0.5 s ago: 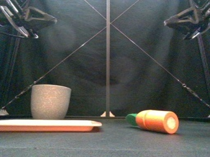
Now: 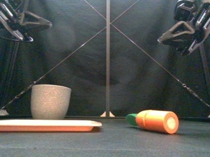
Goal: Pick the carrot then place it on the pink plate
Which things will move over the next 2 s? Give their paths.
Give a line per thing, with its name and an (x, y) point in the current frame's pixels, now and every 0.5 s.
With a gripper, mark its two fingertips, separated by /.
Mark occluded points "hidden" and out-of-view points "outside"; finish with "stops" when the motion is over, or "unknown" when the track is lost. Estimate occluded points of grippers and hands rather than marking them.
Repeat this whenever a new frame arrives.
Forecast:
orange toy carrot with green leaves: (154, 122) (154, 122) (154, 122) (153, 122) (149, 122)
right gripper: (158, 40)/(159, 42) (143, 58)/(146, 60) (151, 82)/(150, 102) (149, 108)/(151, 114) (143, 119)/(148, 117)

